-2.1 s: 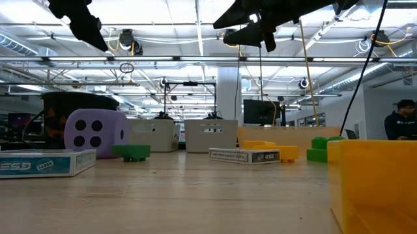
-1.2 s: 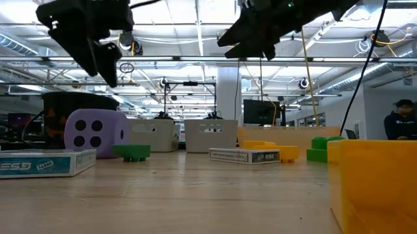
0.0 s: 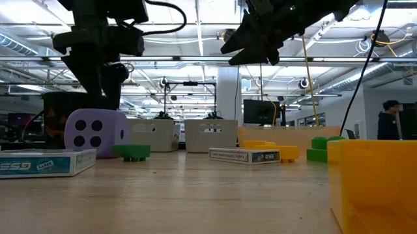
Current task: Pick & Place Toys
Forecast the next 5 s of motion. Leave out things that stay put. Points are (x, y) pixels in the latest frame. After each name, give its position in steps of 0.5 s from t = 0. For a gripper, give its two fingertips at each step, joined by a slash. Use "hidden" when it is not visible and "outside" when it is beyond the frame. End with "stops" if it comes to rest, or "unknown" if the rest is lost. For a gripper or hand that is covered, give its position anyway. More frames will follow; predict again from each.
purple foam die: (96, 133) (96, 133) (95, 133) (96, 133) (96, 133) (96, 133) (96, 133) (98, 133) (104, 129) (99, 130) (90, 128)
robot's left gripper: (117, 109)/(100, 102) (117, 118)/(99, 111) (114, 118)/(96, 110) (117, 110)/(103, 100) (114, 109)/(100, 99) (116, 108)/(101, 101) (115, 115)/(99, 110) (118, 115)/(102, 110) (124, 121)/(110, 118) (111, 121)/(96, 117) (105, 120)/(93, 113)
robot's right gripper: (221, 52)/(229, 63) (224, 57)/(231, 68) (224, 57)/(231, 68) (224, 59)/(231, 69) stops

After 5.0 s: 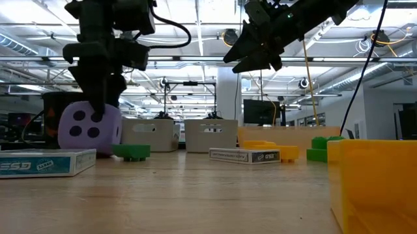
purple foam die: (90, 128) (89, 127) (93, 127) (93, 127) (91, 126) (77, 127) (76, 130) stops
robot's left gripper: (105, 120)/(93, 113) (107, 120)/(95, 112) (108, 118)/(99, 112) (106, 118)/(96, 112) (100, 118)/(91, 113) (83, 111)/(75, 101) (72, 106)/(69, 90) (115, 78)/(113, 64) (101, 84)/(86, 74) (83, 98)/(58, 86) (96, 101)/(67, 88)
robot's right gripper: (224, 62)/(232, 71) (224, 62)/(232, 71) (224, 62)/(232, 71) (224, 62)/(232, 71) (224, 62)/(232, 71) (224, 62)/(232, 71) (225, 63)/(231, 71) (224, 64)/(230, 73) (224, 64)/(230, 73) (227, 69)/(232, 77) (227, 70)/(233, 78)

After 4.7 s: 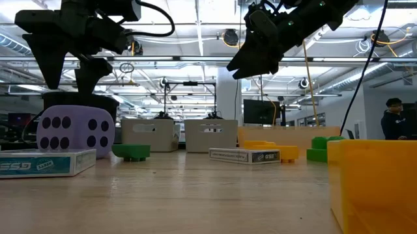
purple foam die: (76, 131) (76, 131) (76, 131) (76, 131) (76, 131) (76, 131) (76, 131) (76, 131) (76, 131) (82, 126) (93, 117)
robot's left gripper: (79, 101)/(49, 87) (98, 101)/(69, 88) (98, 99)/(64, 89) (97, 104)/(60, 97) (101, 108)/(64, 102) (97, 117)/(59, 111) (97, 122)/(61, 116) (94, 124)/(58, 118) (98, 124)/(68, 119) (96, 124)/(73, 119) (112, 105)/(95, 95)

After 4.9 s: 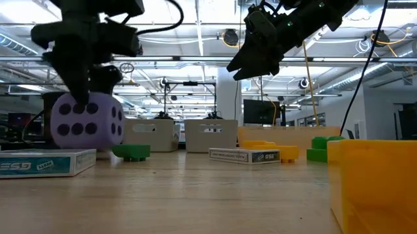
purple foam die: (87, 121) (114, 100) (142, 79) (157, 85) (164, 104) (168, 102) (165, 103) (164, 107) (162, 111) (163, 115) (165, 122)
robot's left gripper: (106, 113)/(88, 104) (137, 64)/(130, 49) (150, 55)/(153, 45) (152, 90)/(157, 86) (161, 99)/(173, 95) (159, 98)/(178, 94) (155, 97)/(176, 95) (151, 100)/(174, 99) (149, 100)/(172, 100) (150, 111)/(173, 112) (152, 114)/(174, 115)
robot's right gripper: (227, 70)/(233, 79) (229, 62)/(236, 72) (229, 59)/(236, 69) (229, 59)/(236, 69) (230, 63)/(237, 72) (232, 67)/(239, 76) (240, 79)/(246, 85) (253, 95)/(259, 98) (256, 93)/(259, 97) (252, 90)/(256, 95) (252, 92)/(257, 97)

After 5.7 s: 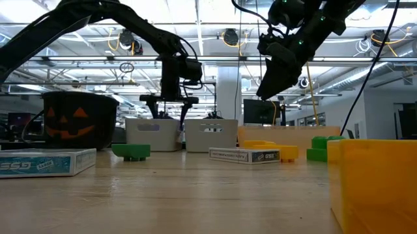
robot's left gripper: (157, 124)/(179, 126) (158, 126)/(180, 127) (160, 126)/(183, 127) (161, 126)/(182, 127) (161, 126)/(184, 127) (161, 126)/(185, 127) (161, 126)/(185, 127) (163, 124)/(187, 124) (163, 124)/(187, 124) (164, 122)/(188, 123) (166, 122)/(189, 123)

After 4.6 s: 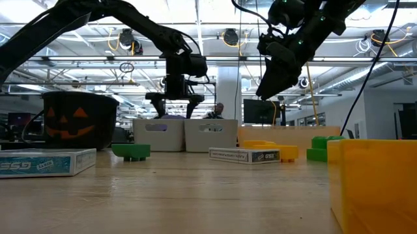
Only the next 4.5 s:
robot's left gripper: (164, 122)/(187, 123) (166, 122)/(190, 123) (166, 122)/(189, 123) (158, 128)/(181, 131) (162, 128)/(183, 130) (164, 118)/(185, 119) (164, 116)/(187, 117) (166, 118)/(188, 117) (157, 125)/(179, 127) (165, 123)/(184, 124)
robot's right gripper: (256, 96)/(261, 100) (256, 95)/(261, 100) (256, 96)/(261, 100) (256, 95)/(261, 100) (256, 95)/(262, 100) (255, 94)/(261, 99) (251, 91)/(257, 97) (251, 91)/(257, 97) (238, 84)/(245, 95) (217, 83)/(223, 96)

